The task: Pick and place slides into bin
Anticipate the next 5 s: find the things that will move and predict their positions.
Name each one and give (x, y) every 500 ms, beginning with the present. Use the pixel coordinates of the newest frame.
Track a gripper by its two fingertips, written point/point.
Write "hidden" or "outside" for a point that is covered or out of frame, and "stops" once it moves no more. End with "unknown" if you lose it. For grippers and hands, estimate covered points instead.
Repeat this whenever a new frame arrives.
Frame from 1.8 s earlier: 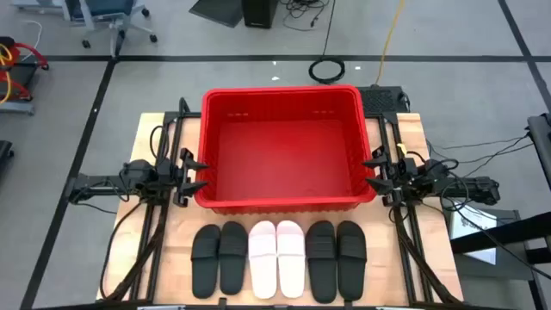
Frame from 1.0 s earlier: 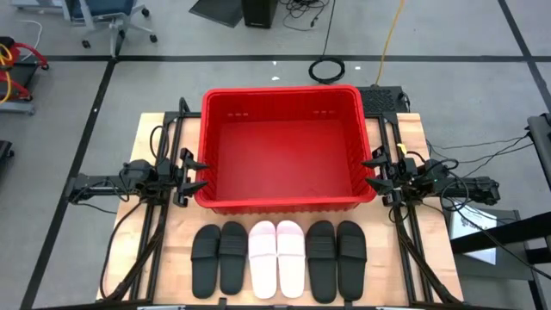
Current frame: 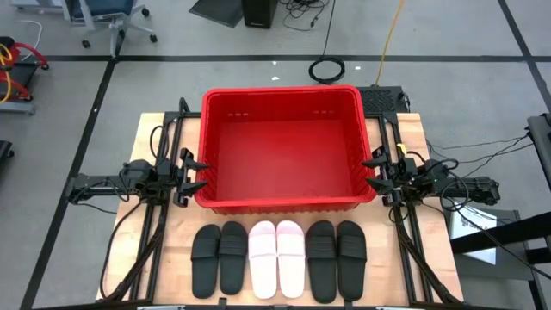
robot's left gripper: (210, 167)/(207, 183) (210, 167)/(207, 183) (210, 167)/(207, 183) (210, 167)/(207, 183) (209, 167)/(206, 182) (209, 167)/(205, 181) (185, 156)/(171, 166) (175, 146)/(159, 153) (183, 137)/(169, 141) (140, 101)/(121, 116) (88, 126)/(57, 154)
robot's right gripper: (364, 179)/(361, 165) (364, 179)/(361, 165) (364, 179)/(361, 165) (364, 179)/(361, 165) (364, 179)/(361, 165) (368, 177)/(363, 164) (404, 160)/(393, 150) (410, 146)/(397, 138) (441, 139)/(426, 128) (490, 127)/(473, 107) (549, 134)/(522, 108)

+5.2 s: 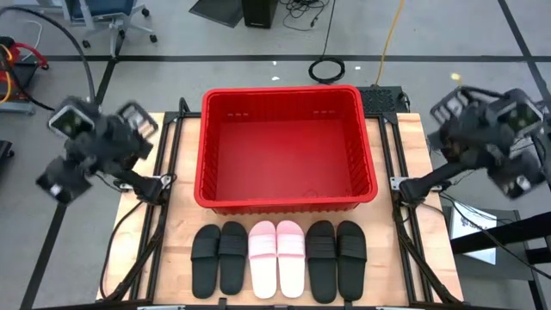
robot's left gripper: (82, 165)/(47, 191) (171, 210)/(145, 242) (183, 218)/(177, 247) (199, 220)/(204, 246) (206, 217)/(211, 242) (204, 212)/(211, 238) (204, 212)/(211, 238) (204, 212)/(211, 238) (204, 212)/(211, 238) stops
robot's right gripper: outside/(527, 138) (426, 240)/(402, 210) (393, 263)/(390, 237) (397, 289)/(397, 262) (371, 294)/(363, 269) (356, 274)/(354, 257) (352, 274)/(351, 260) (352, 261)/(353, 249) (349, 250)/(351, 238) (347, 241)/(348, 238) (353, 246)/(353, 246)

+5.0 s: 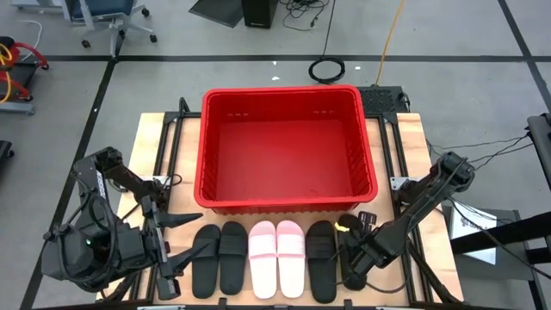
black slide sandal: (352, 253) (354, 273) (355, 255) (356, 178) (316, 91) (335, 88) (315, 103) (330, 129) (326, 147) stops
robot's left gripper: (202, 215)/(208, 241) (193, 200)/(200, 226) (178, 173)/(185, 199) (163, 143)/(169, 168) (160, 130)/(169, 152) (164, 116)/(176, 136) (165, 102)/(179, 118) (164, 93)/(179, 107) stops
robot's right gripper: (353, 246)/(353, 246) (357, 268)/(357, 268) (337, 247)/(337, 247) (363, 144)/(363, 143) (341, 70)/(341, 70) (351, 72)/(351, 72) (327, 82)/(327, 82) (329, 114)/(329, 114) (327, 128)/(327, 128) stops

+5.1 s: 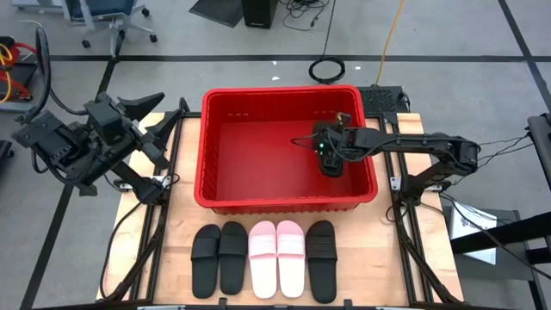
black slide sandal: (328, 149) (325, 148) (314, 148) (317, 142) (317, 143) stops
robot's right gripper: (327, 131)/(327, 131) (322, 133)/(322, 133) (313, 134)/(313, 134) (314, 130)/(314, 130) (313, 130)/(313, 129) (313, 133)/(314, 128) (315, 138)/(317, 128) (314, 137)/(316, 125) (312, 138)/(318, 126) (306, 119)/(313, 109) (374, 116)/(359, 101)

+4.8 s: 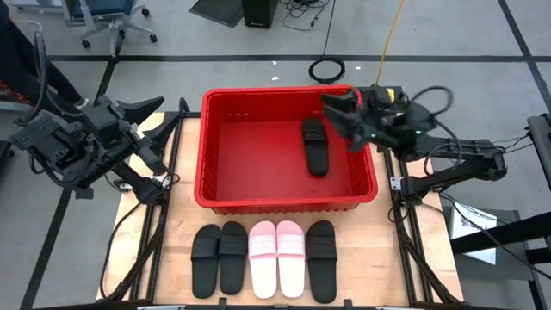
black slide sandal: (321, 261) (321, 261) (321, 261) (321, 261) (321, 261) (321, 261) (321, 261) (324, 258) (328, 258) (337, 264) (347, 270)
robot's left gripper: (164, 98)/(178, 113) (164, 108)/(175, 125) (167, 128)/(171, 148) (178, 151)/(182, 173) (180, 154)/(183, 175) stops
robot's right gripper: (331, 103)/(327, 92) (399, 154)/(380, 135) (387, 231)/(367, 207) (331, 270)/(325, 248) (323, 279)/(320, 262) (318, 277)/(315, 263) (312, 259)/(311, 246) (318, 245)/(319, 234) (319, 238)/(319, 237) (328, 246)/(328, 246) (316, 260)/(316, 259)

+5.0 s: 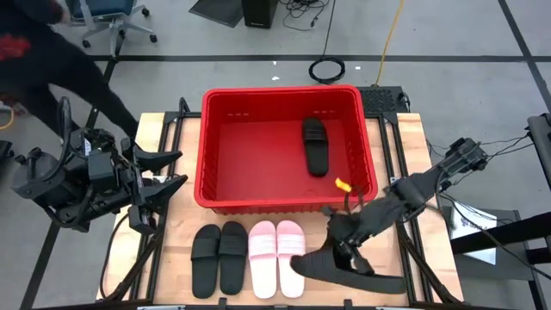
black slide sandal: (347, 270) (336, 203) (326, 155) (317, 121) (321, 143) (323, 160) (322, 169) (319, 171) stops
robot's left gripper: (181, 152)/(186, 174) (165, 121)/(170, 141) (144, 85)/(150, 102) (138, 77)/(147, 93) (138, 76)/(147, 89) stops
robot's right gripper: (316, 260)/(316, 259) (336, 180)/(335, 180) (310, 91)/(310, 90) (324, 88)/(324, 88) (327, 117)/(327, 117) (317, 137)/(318, 137) (317, 145)/(317, 144) (312, 151)/(312, 150) (313, 148)/(313, 147) (313, 156)/(315, 150) (311, 160)/(313, 148)

